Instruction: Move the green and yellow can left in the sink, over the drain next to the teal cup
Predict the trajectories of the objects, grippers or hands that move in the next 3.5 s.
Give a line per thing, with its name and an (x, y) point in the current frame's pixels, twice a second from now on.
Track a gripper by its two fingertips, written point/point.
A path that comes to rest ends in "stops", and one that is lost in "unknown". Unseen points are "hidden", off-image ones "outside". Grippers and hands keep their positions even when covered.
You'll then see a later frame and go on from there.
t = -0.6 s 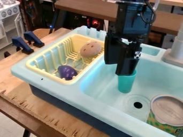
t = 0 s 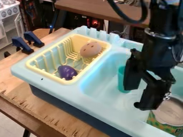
green and yellow can: (167, 118) (167, 118) (167, 118) (166, 118) (166, 118) (159, 112) (150, 106) (144, 101)
black robot gripper: (130, 89)/(144, 109) (147, 92)/(164, 111) (164, 94)/(182, 113) (168, 99)/(182, 117) (164, 106)/(182, 121) (152, 100)/(174, 114) (142, 93)/(165, 108) (136, 86)/(158, 102)

